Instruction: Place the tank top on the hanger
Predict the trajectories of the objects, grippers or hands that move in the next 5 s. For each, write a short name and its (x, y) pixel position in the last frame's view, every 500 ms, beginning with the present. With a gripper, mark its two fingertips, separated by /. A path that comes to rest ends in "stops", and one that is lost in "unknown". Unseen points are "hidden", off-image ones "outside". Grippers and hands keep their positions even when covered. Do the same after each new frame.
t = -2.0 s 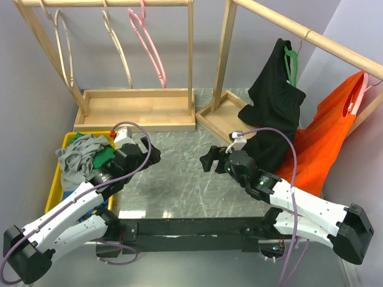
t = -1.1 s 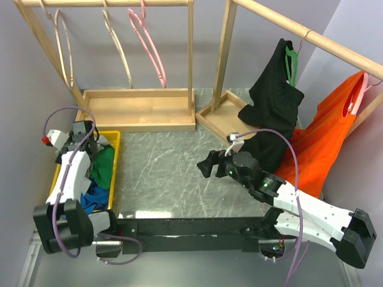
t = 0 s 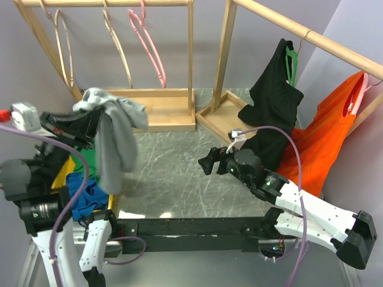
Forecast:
gray tank top: (115, 135) (165, 154) (180, 183) (180, 187) (178, 186) (179, 165) (199, 126) (193, 161) (191, 167) stops
robot's left gripper: (101, 104)/(101, 104) (146, 131)/(146, 131) (174, 197)/(178, 197) (156, 189)/(166, 184) (158, 188)/(158, 188) (157, 117)/(157, 117) (159, 91)/(159, 91) (159, 179)/(169, 179) (153, 126)/(167, 125) (146, 43)/(166, 36) (149, 55)/(165, 52)
robot's right gripper: (199, 160)/(217, 156) (205, 152)/(223, 150) (200, 171)/(215, 171) (194, 179)/(204, 179) (192, 188)/(196, 187) (209, 119)/(209, 119) (225, 106)/(225, 106) (209, 181)/(220, 180) (203, 159)/(215, 159) (206, 159)/(218, 159) (209, 162)/(221, 160)

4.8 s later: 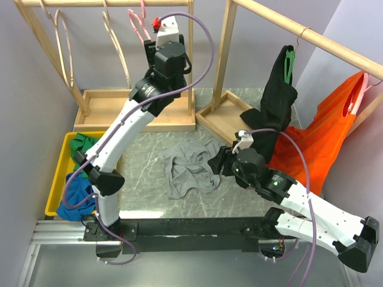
pink plastic hanger: (148, 43) (147, 43) (146, 42) (142, 46) (151, 76) (165, 123) (170, 155) (167, 172) (163, 178) (170, 175) (178, 171)
robot's left gripper: (154, 53)/(171, 50) (145, 58)/(155, 56) (150, 59)/(151, 58) (146, 61)/(147, 61) (146, 92)/(147, 92) (149, 146)/(150, 147) (153, 173)/(153, 173) (146, 185)/(146, 186) (143, 191)/(143, 192) (151, 187)/(151, 188) (160, 182)/(161, 182)
robot's right gripper: (209, 161)/(221, 160) (208, 162)/(220, 161) (208, 162)/(220, 161) (207, 163)/(219, 162) (207, 161)/(220, 160) (210, 170)/(216, 169) (212, 177)/(219, 178) (214, 175)/(218, 175) (218, 169)/(218, 169) (218, 165)/(218, 165) (215, 158)/(215, 158)

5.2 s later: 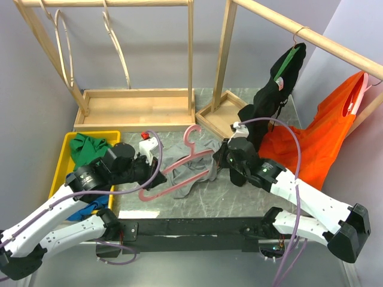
pink plastic hanger: (181, 167) (188, 166) (192, 163) (194, 163) (199, 163) (200, 165) (203, 165) (205, 163) (208, 164) stops
robot's left gripper: (166, 178)/(166, 179) (174, 178)/(175, 179) (179, 176)/(180, 176) (181, 175)/(181, 175) (183, 176)/(184, 176) (184, 177)/(185, 178) (183, 175)/(186, 178) (166, 166)/(181, 169) (159, 174)/(167, 171) (172, 182)/(179, 180) (175, 184)/(180, 183)
robot's right gripper: (214, 155)/(214, 155) (214, 155)/(214, 155) (212, 149)/(213, 149) (204, 145)/(216, 141) (197, 147)/(210, 140) (195, 147)/(204, 143) (203, 145)/(204, 144) (206, 145)/(209, 144) (209, 147)/(211, 146) stops

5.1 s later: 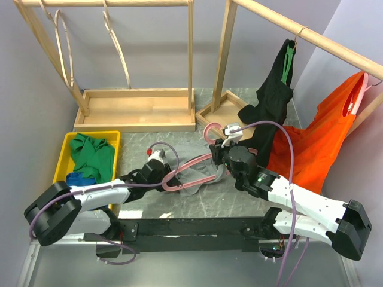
gray tank top: (194, 166) (195, 165) (195, 165) (193, 163) (191, 159) (191, 151) (195, 137) (199, 129) (194, 170) stops
pink plastic hanger: (208, 161) (213, 158) (214, 153) (211, 151) (211, 146) (202, 129) (203, 101) (216, 81) (189, 140) (185, 139) (184, 139)
robot's left gripper: (175, 184)/(179, 183) (173, 177)/(173, 177) (163, 176)/(163, 176) (160, 155)/(160, 155) (164, 139)/(164, 139) (168, 120)/(170, 120) (153, 93)/(171, 97) (103, 82)/(121, 91) (149, 116)/(162, 125) (162, 140)/(171, 148) (166, 144)/(170, 148)
robot's right gripper: (211, 145)/(214, 144) (219, 141)/(222, 140) (221, 137)/(224, 137) (219, 136)/(222, 136) (213, 131)/(216, 131) (201, 110)/(204, 110) (197, 78)/(201, 77) (217, 59)/(221, 57) (187, 117)/(190, 116) (186, 116)/(189, 114) (183, 116)/(187, 115)

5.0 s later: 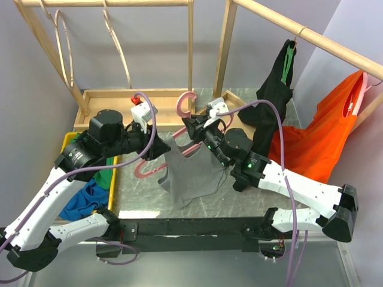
gray tank top: (193, 169) (193, 168) (193, 168) (186, 159) (170, 130) (168, 124) (165, 125) (164, 123) (166, 107) (166, 106) (163, 100)
pink plastic hanger: (184, 139) (183, 137) (181, 135) (168, 125) (154, 91) (157, 85) (155, 86) (155, 92) (158, 92) (161, 89) (158, 78)
robot's left gripper: (166, 144)/(170, 148) (169, 147)/(170, 147) (168, 148)/(168, 148) (155, 140)/(155, 140) (138, 107)/(139, 107) (146, 103)/(147, 103) (144, 105)/(144, 105) (144, 109)/(144, 110) (152, 104)/(152, 104) (160, 102)/(160, 102) (156, 89)/(157, 89)
robot's right gripper: (183, 116)/(187, 115) (184, 116)/(187, 114) (185, 119)/(205, 110) (195, 149)/(214, 143) (188, 163)/(206, 159) (180, 156)/(198, 154) (181, 168)/(186, 167) (177, 136)/(177, 136) (165, 95)/(165, 95) (162, 108)/(169, 109) (166, 106)/(176, 108)

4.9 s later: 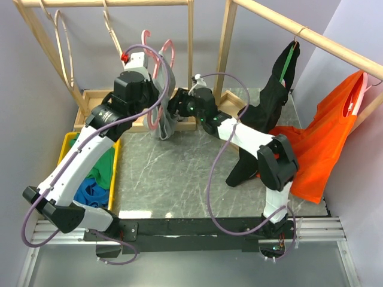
gray tank top: (163, 102) (162, 91) (163, 86) (165, 84) (166, 81) (167, 79) (168, 80) (168, 80) (168, 80) (167, 81) (164, 81)
pink plastic hanger: (159, 81) (156, 61) (155, 52) (156, 48) (160, 42) (162, 41) (164, 42) (162, 42) (163, 43) (160, 43) (156, 42)
robot's left gripper: (156, 92)/(157, 92) (152, 75)/(152, 75) (154, 66)/(155, 67) (154, 60)/(154, 60) (158, 55)/(159, 55) (159, 52)/(160, 52) (160, 56)/(161, 56) (157, 54)/(158, 54) (161, 55)/(161, 55) (148, 49)/(168, 49) (154, 77)/(175, 83)
robot's right gripper: (165, 105)/(175, 107) (174, 113)/(185, 114) (180, 112)/(191, 113) (183, 118)/(196, 118) (189, 115)/(203, 114) (189, 118)/(203, 118) (187, 120)/(202, 119) (187, 122)/(201, 121) (186, 122)/(200, 121) (185, 123)/(201, 122) (196, 130)/(213, 128)

